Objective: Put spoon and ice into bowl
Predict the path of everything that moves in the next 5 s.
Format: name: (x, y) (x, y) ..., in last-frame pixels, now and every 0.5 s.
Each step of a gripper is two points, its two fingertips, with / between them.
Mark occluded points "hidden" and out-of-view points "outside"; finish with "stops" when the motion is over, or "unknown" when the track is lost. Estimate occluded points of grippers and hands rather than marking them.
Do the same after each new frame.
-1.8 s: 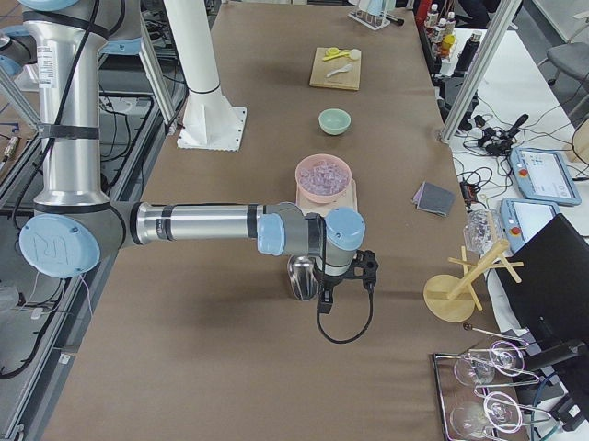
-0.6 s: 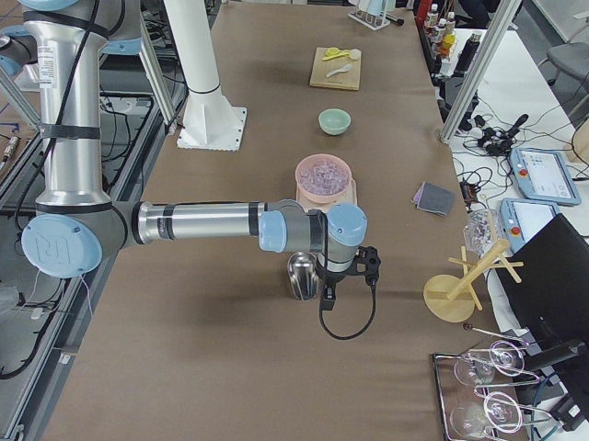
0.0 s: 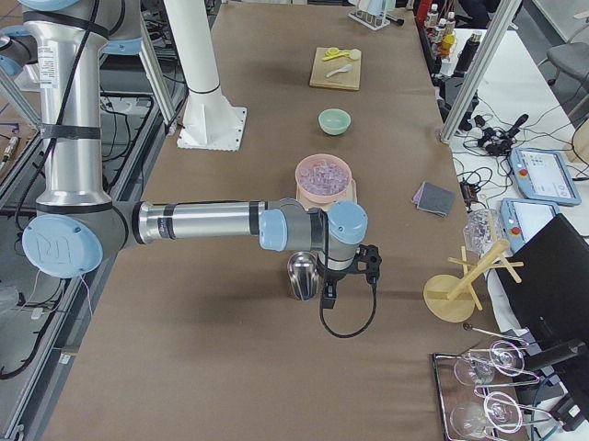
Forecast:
robot's left gripper: outside outside outside outside outside/(346, 6) (342, 25)/(346, 34) (335, 46)/(342, 56) (332, 59)/(338, 68) (333, 64)/(338, 71) stops
robot's right gripper: (325, 271)/(325, 302) (326, 271)/(326, 302) (332, 264)/(333, 294) (347, 247)/(350, 278) (351, 239)/(354, 269) (353, 228)/(354, 257) (359, 213)/(358, 242) (361, 202)/(361, 230) stops

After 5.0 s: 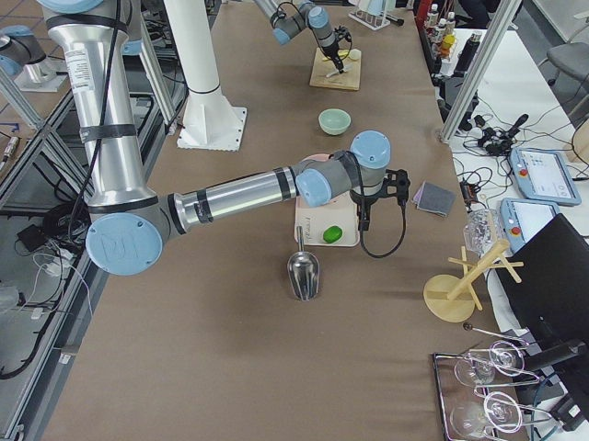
white spoon: (340, 70) (340, 70) (340, 70) (341, 67) (342, 64) (348, 61) (354, 57) stops
robot's left gripper: (334, 65)/(337, 70) (333, 65)/(337, 70) (333, 65)/(337, 70) (334, 68)/(335, 70) (337, 58)/(339, 61) (345, 55)/(347, 57) stops
robot's right gripper: (361, 198)/(362, 226) (361, 199)/(361, 227) (360, 200)/(360, 227) (360, 198)/(359, 225) (360, 194)/(360, 222) (358, 160)/(358, 184) (339, 143)/(338, 164) (325, 149)/(321, 169) (319, 152)/(311, 171) (313, 155)/(304, 172) (311, 156)/(302, 173)

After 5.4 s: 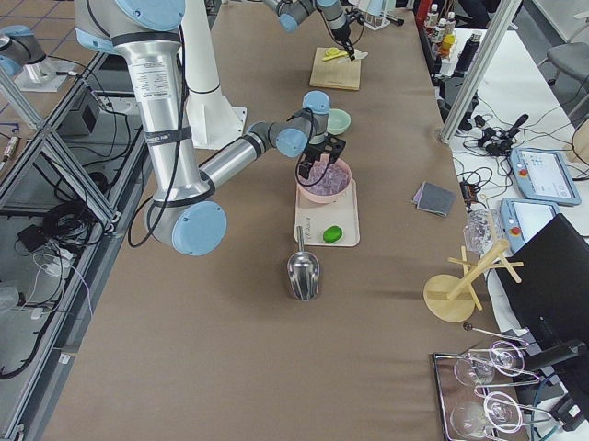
white spoon: (354, 57) (354, 57) (355, 56) (355, 56) (355, 55) (355, 55) (343, 82) (332, 110) (327, 122) stops
clear ice cube: (307, 175) (307, 175) (307, 175) (307, 175) (307, 173) (307, 170) (319, 149) (330, 128) (336, 119) stops
robot's left gripper: (348, 55)/(349, 57) (348, 55)/(349, 57) (348, 54)/(349, 56) (348, 54)/(349, 56) (348, 53)/(349, 56) (349, 54)/(350, 56) (335, 79)/(336, 81) (320, 104)/(320, 106) (322, 105)/(325, 110) (341, 62)/(342, 71) (346, 44)/(346, 54)
robot's right gripper: (316, 160)/(305, 177) (315, 163)/(305, 177) (312, 163)/(302, 175) (309, 167)/(300, 178) (306, 171)/(302, 177) (312, 164)/(309, 168) (329, 141)/(326, 145) (340, 123)/(338, 128) (338, 112)/(337, 117) (332, 101)/(332, 106) (331, 109)/(331, 113)

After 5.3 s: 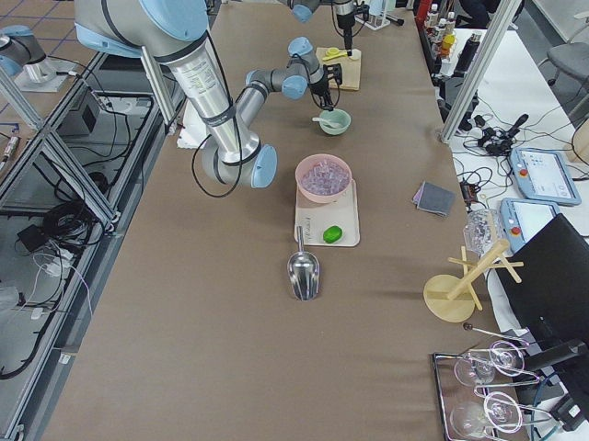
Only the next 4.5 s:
robot's left gripper: (346, 43)/(345, 53) (347, 41)/(347, 51) (350, 37)/(351, 48) (351, 25)/(352, 36) (346, 1)/(346, 11) outside outside stops
robot's right gripper: (331, 106)/(331, 110) (335, 97)/(335, 109) (340, 106)/(340, 124) (339, 168)/(346, 188) (334, 266)/(345, 296) (334, 293)/(339, 326) (337, 292)/(342, 325) (334, 294)/(340, 326) (336, 291)/(342, 323) (338, 289)/(344, 321)

